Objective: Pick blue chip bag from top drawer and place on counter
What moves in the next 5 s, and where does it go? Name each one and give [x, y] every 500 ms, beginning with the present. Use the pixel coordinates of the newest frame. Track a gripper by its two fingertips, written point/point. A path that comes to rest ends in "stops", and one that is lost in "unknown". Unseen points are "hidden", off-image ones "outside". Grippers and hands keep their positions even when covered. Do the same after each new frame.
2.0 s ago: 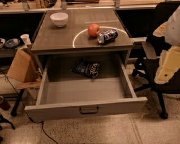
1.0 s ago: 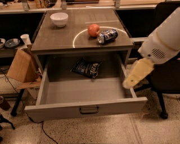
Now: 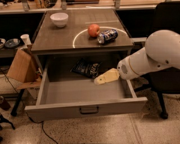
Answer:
robot gripper: [95, 82]/[97, 79] [92, 80]/[94, 77] [85, 75]/[89, 73] [80, 69]/[86, 67] [76, 65]/[86, 64] [72, 63]/[87, 63] [64, 64]/[87, 63] [64, 66]/[90, 65] [66, 68]/[93, 66] [69, 70]/[95, 67] [73, 72]/[96, 70]

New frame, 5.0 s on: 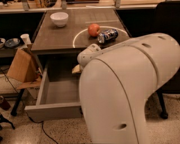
blue chip bag: hidden hidden hidden [81, 63] [80, 66] [80, 67] [83, 68] [85, 66] [84, 57] [73, 39] [61, 21]
robot gripper: [73, 72]/[96, 70] [77, 70]/[93, 67] [81, 68]/[90, 65] [83, 67]/[88, 65] [83, 71]/[87, 68] [85, 75]/[89, 70] [90, 75]/[93, 70] [95, 72]/[97, 68] [94, 62]/[97, 58] [85, 45]/[89, 44] [73, 28]/[79, 27]

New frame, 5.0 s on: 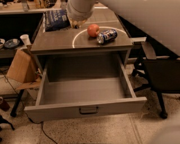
blue chip bag: [61, 21] [54, 11] [51, 8] [54, 12] [60, 15] [66, 15] [73, 15] [76, 14] [78, 12] [83, 12] [88, 12]
robot gripper: [73, 28]/[79, 27] [66, 19]/[70, 18] [63, 16]/[67, 16] [64, 18]/[68, 18] [68, 20]/[72, 20] [73, 20]/[77, 20] [78, 20]/[82, 19] [82, 20]/[86, 19] [84, 18]/[88, 17] [89, 18]/[93, 18] [94, 18]/[98, 18]

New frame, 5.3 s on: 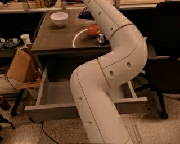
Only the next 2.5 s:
blue chip bag: [91, 12] [91, 10] [91, 10] [90, 11] [90, 13] [91, 23]
robot gripper: [97, 19]/[101, 18] [96, 16]/[100, 16] [96, 16]/[100, 15] [96, 17]/[100, 17] [96, 18]/[101, 18] [93, 17]/[107, 17]

